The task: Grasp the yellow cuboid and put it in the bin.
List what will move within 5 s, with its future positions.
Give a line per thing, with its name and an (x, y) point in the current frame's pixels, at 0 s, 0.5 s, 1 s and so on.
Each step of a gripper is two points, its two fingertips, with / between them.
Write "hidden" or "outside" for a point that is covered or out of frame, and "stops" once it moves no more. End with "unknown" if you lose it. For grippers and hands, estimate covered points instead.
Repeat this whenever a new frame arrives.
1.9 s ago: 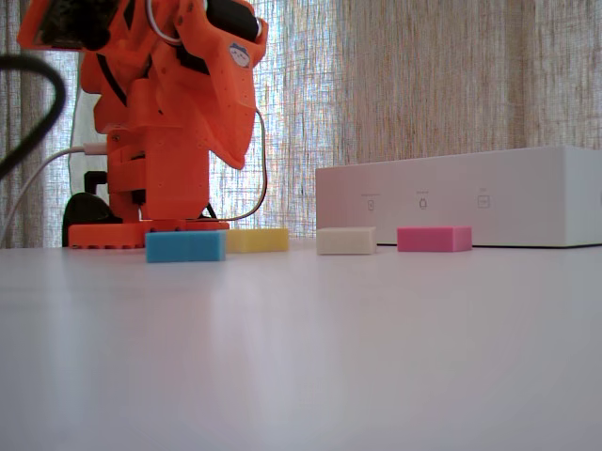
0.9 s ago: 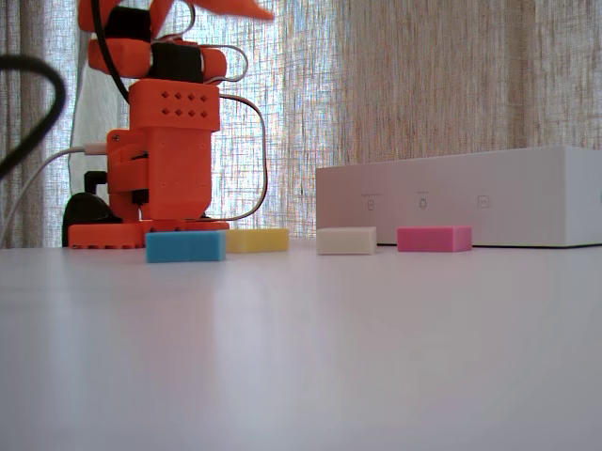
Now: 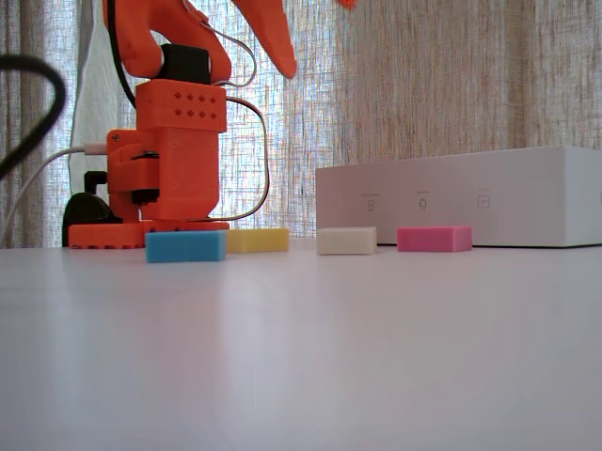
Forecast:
yellow cuboid: (255, 241) (255, 241) (255, 241) (255, 241) (255, 241) (249, 236) (242, 231) (313, 107) (422, 17) (450, 88) hidden
orange gripper: (291, 77)/(352, 8) (284, 154)/(360, 106) (264, 199)/(359, 165) (238, 218)/(328, 196) (212, 237)/(297, 226) (211, 238)/(280, 232) (217, 234)/(266, 231) (298, 124)/(337, 97) (412, 39)/(436, 3) (434, 106)/(460, 76) (441, 147)/(498, 78)

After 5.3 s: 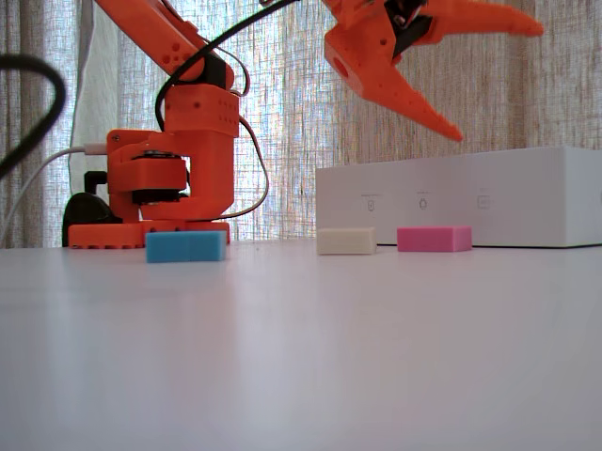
orange gripper: (461, 139)/(542, 31) (359, 152)/(429, 46) (257, 166)/(315, 62) (212, 174)/(247, 107) (204, 179)/(208, 174) stops

